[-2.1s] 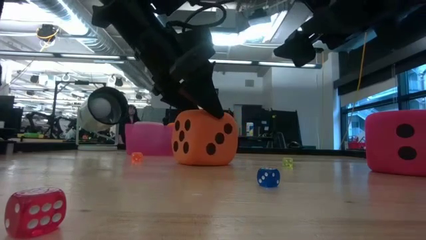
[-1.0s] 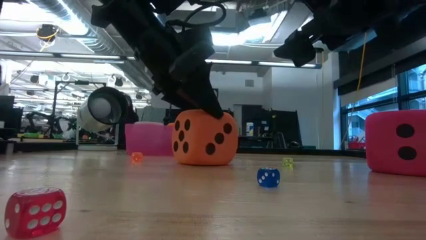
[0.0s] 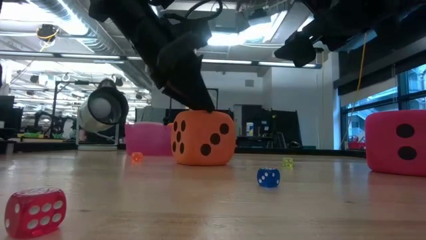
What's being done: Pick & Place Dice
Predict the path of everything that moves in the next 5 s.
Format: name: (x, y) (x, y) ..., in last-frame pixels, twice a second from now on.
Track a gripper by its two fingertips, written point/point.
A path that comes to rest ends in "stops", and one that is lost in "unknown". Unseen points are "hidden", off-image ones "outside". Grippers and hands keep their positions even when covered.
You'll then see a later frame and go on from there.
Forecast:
large orange foam die: (203, 138) (203, 138) (203, 138) (201, 138) (199, 138) (193, 119) (180, 96) (149, 103) (147, 106) (150, 110) (152, 119)
robot's left gripper: (201, 111)/(210, 110) (202, 111)/(210, 113) (199, 113)/(212, 114) (187, 119)/(205, 119) (189, 130)/(206, 132) (189, 127)/(203, 128) (174, 77)/(186, 80) (149, 92)/(154, 98) (150, 94)/(151, 100) (150, 99)/(152, 103) (155, 112)/(157, 116)

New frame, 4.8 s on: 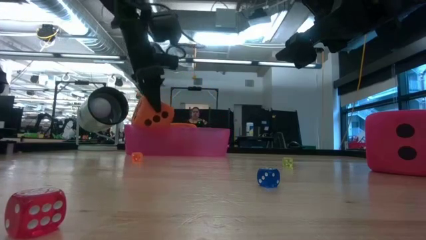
large orange foam die: (152, 115) (152, 125) (152, 125) (152, 124) (150, 125) (148, 124) (149, 123) (152, 118) (150, 120) (147, 121) (144, 123)
translucent pink bin: (177, 141) (177, 141) (174, 141) (174, 141) (172, 141) (170, 141) stops
robot's left gripper: (153, 106)/(157, 109) (154, 115)/(154, 121) (153, 114)/(154, 120) (154, 113)/(155, 120) (153, 112)/(153, 120) (150, 113)/(150, 121) (150, 112)/(153, 120) (152, 107)/(157, 114) (154, 107)/(158, 112) (154, 106)/(157, 112) (156, 91)/(160, 95)
robot's right gripper: (304, 37)/(277, 58) (302, 37)/(276, 57) (248, 64)/(246, 70) (198, 83)/(205, 84) (182, 104)/(182, 104) (175, 101)/(175, 101) (174, 103)/(174, 103) (171, 110)/(171, 110) (166, 97)/(166, 97) (160, 114)/(160, 114) (162, 118)/(162, 118)

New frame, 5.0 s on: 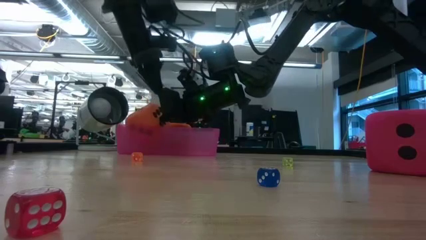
large orange foam die: (144, 123) (145, 123) (146, 123) (146, 124) (145, 128) (143, 133) (140, 135) (137, 136) stops
robot's left gripper: (156, 91)/(160, 95) (150, 84)/(157, 87) (140, 80)/(147, 89) (140, 81)/(147, 90) (137, 88)/(143, 101) (125, 92)/(132, 106) (133, 85)/(140, 101) (137, 57)/(148, 71) (139, 54)/(149, 59) (145, 54)/(155, 57) (145, 54)/(155, 57)
robot's right gripper: (162, 118)/(162, 118) (160, 111)/(160, 111) (174, 86)/(174, 86) (214, 54)/(214, 54) (272, 39)/(272, 39) (273, 40)/(273, 40) (272, 39)/(272, 39) (303, 37)/(303, 37) (336, 56)/(336, 56) (344, 24)/(344, 24) (341, 38)/(340, 41)

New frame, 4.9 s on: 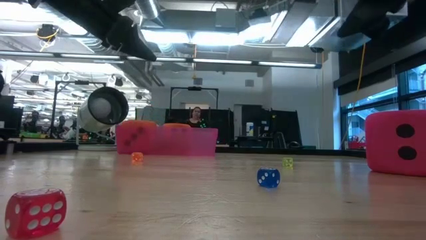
large pink foam die: (401, 143) (401, 143) (401, 143) (401, 143) (401, 143) (401, 142) (401, 138) (401, 139) (401, 142) (408, 142) (415, 142)
robot's right gripper: (340, 34)/(340, 36) (338, 60)/(337, 73) (372, 94)/(372, 107) (381, 106)/(388, 115) (386, 106)/(392, 116) (395, 104)/(403, 115) (394, 120)/(403, 123) (377, 93)/(388, 107) (411, 97)/(389, 106) outside/(395, 114) outside/(394, 117)

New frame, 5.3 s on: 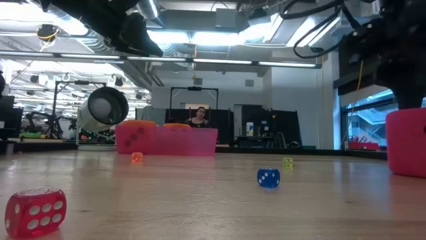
large pink foam die: (419, 142) (422, 142) (422, 142) (422, 142) (422, 142) (422, 142) (415, 142) (354, 123) (246, 80) (192, 75) (184, 103)
robot's left gripper: (148, 53)/(161, 53) (148, 53)/(161, 53) (147, 54)/(160, 55) (147, 55)/(159, 56) (147, 55)/(159, 56) (147, 55)/(159, 56) (147, 55)/(159, 56) (147, 54)/(159, 57) (147, 54)/(159, 57) (152, 56)/(160, 56) (150, 61)/(157, 62)
robot's right gripper: outside/(418, 117) outside outside outside outside outside outside (364, 110)/(376, 116) (238, 65)/(251, 69) (197, 86)/(203, 78) (190, 107)/(193, 100)

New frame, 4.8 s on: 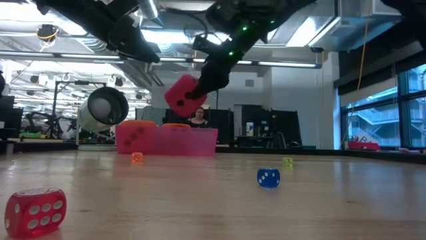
large orange foam die: (136, 137) (136, 137) (137, 137) (135, 136) (134, 136) (135, 136) (134, 136) (130, 136) stops
large pink foam die: (186, 95) (181, 115) (182, 115) (180, 116) (180, 117) (185, 125) (177, 122) (166, 126) (162, 137) stops
robot's left gripper: (151, 59)/(158, 60) (148, 64)/(155, 65) (147, 64)/(155, 64) (162, 71)/(175, 74) (172, 91)/(189, 98) (160, 95)/(175, 106) (173, 95)/(188, 101) (162, 103)/(176, 113) (166, 94)/(181, 103) (164, 93)/(180, 102) (168, 74)/(182, 80)
robot's right gripper: (193, 97)/(196, 89) (187, 115)/(189, 108) (187, 115)/(192, 109) (188, 116)/(189, 111) (187, 116)/(189, 111) (189, 118)/(192, 113) (176, 107)/(181, 105) (176, 106)/(180, 105) (176, 107)/(181, 105) (191, 109)/(195, 103) (224, 82)/(225, 80)

